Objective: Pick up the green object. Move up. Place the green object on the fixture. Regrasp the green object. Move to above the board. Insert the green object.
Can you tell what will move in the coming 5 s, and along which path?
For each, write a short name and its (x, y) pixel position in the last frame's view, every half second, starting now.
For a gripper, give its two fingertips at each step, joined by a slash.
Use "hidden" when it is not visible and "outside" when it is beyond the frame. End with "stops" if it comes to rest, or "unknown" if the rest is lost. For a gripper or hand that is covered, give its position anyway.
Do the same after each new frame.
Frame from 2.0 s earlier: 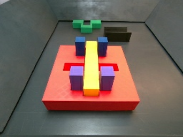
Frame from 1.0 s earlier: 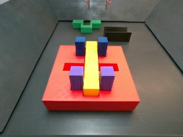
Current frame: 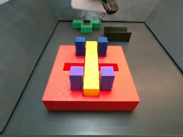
gripper: (99, 24)/(84, 22) (97, 25)/(82, 23) (96, 27)/(81, 25) (95, 27)/(80, 25) (91, 28)/(76, 26) (91, 31)/(76, 29) (91, 30)/(76, 28) (91, 29)/(76, 27) (91, 30)/(76, 28) (87, 30)/(80, 29) (87, 29)/(81, 28)

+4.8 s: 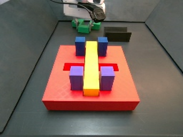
green arch-shaped block: (85, 26) (87, 25) (87, 26) (86, 21) (90, 16) (96, 11) (102, 6) (110, 6) (115, 8) (116, 14) (117, 19)
gripper: (87, 30)/(80, 29) (88, 29)/(82, 28) (88, 30)/(82, 29) (88, 21)/(81, 20) (87, 24)/(80, 23) (97, 14)/(89, 13) (106, 9)/(98, 8) (114, 7)/(105, 7) (122, 7)/(113, 8) (125, 8)/(115, 8) (125, 18)/(116, 17)

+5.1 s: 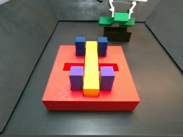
green arch-shaped block: (118, 20) (116, 24) (115, 28) (116, 28) stops
gripper: (125, 18)/(116, 18) (123, 24)/(114, 23) (121, 28)/(113, 26) (122, 27)/(114, 27) (127, 27)/(109, 27) (129, 18)/(109, 18) (129, 12)/(109, 13) (129, 12)/(110, 13) (129, 12)/(110, 12) (127, 11)/(109, 12) (129, 11)/(111, 12)

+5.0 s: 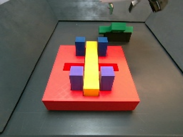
gripper: (129, 11)/(111, 12) (131, 16)/(112, 18) (128, 15)/(109, 17) (126, 19)/(107, 22) (125, 23)/(106, 26) (126, 23)/(107, 26) (128, 21)/(109, 24) (129, 21)/(111, 22) (129, 24)/(110, 24) (127, 28)/(109, 27) (127, 28)/(109, 27)

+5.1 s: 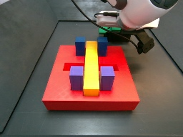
green arch-shaped block: (116, 29) (116, 29) (116, 28) (116, 28) (116, 25) (116, 23) (120, 3) hidden hidden hidden hidden
gripper: (127, 28)/(109, 27) (126, 29)/(108, 27) (122, 29)/(111, 28) (121, 28)/(113, 28) (120, 29)/(112, 28) (119, 29)/(111, 28) (125, 1)/outside outside outside outside outside

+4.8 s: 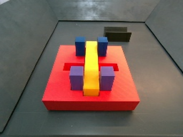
green arch-shaped block: hidden (99, 0) (97, 13) (96, 25) (94, 36) (92, 41) (90, 46) (92, 47) (92, 49) (91, 51) (90, 52)
gripper: outside outside outside (100, 8)/(83, 8) (101, 27)/(85, 28) (98, 35)/(83, 36) (97, 38)/(82, 38) (100, 38)/(85, 38) (100, 41)/(85, 41) (98, 44)/(84, 44) (98, 45)/(84, 44)

